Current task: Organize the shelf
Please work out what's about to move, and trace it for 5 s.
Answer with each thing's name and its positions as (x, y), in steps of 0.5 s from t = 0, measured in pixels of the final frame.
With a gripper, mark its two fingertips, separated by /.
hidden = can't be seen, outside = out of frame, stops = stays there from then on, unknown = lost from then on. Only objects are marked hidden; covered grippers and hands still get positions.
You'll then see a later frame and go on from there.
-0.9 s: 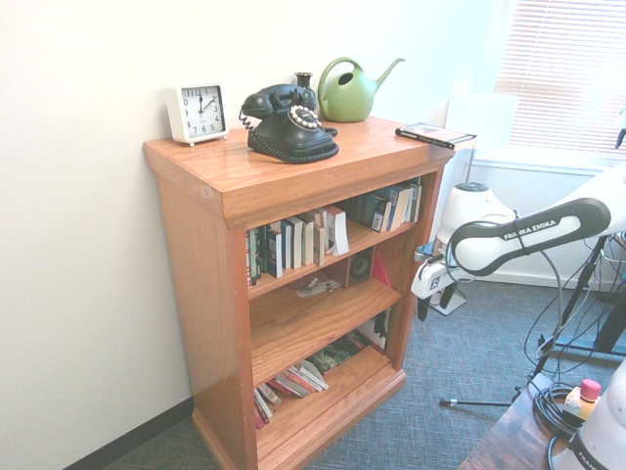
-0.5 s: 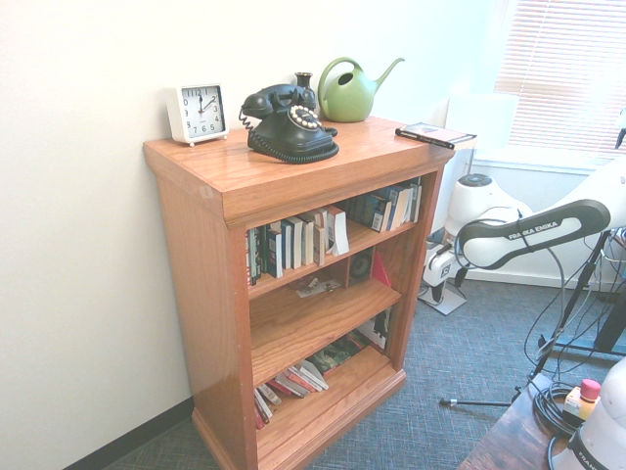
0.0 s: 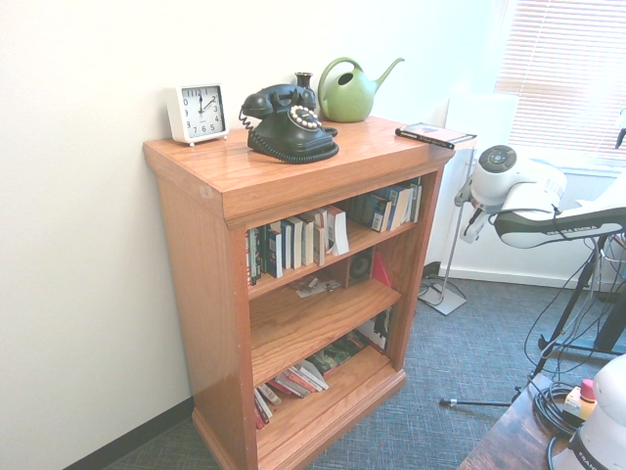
thin black book: (436, 135) (436, 135) (436, 135) (436, 135) (436, 135) (436, 135) (437, 134) (451, 143) (469, 191) (434, 238) (401, 241)
robot gripper: (467, 240)/(482, 220) (482, 195)/(489, 166) (459, 173)/(463, 140) (441, 159)/(445, 127) (443, 157)/(447, 125) (439, 153)/(443, 128) (441, 144)/(442, 133) (454, 151)/(456, 145) (473, 196)/(476, 192) (439, 241)/(443, 237) (406, 240)/(410, 236)

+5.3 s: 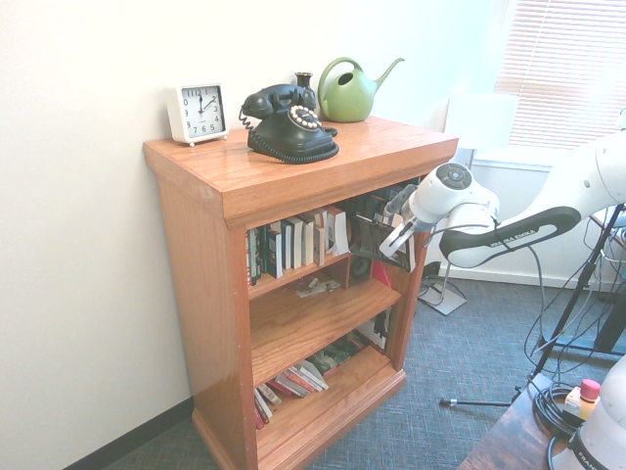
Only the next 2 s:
thin black book: (381, 242) (369, 238) (359, 231) (354, 229) (353, 229)
robot gripper: (385, 240)/(389, 236) (370, 236)/(374, 232) (359, 230)/(363, 226) (351, 229)/(360, 222) (347, 231)/(363, 221)

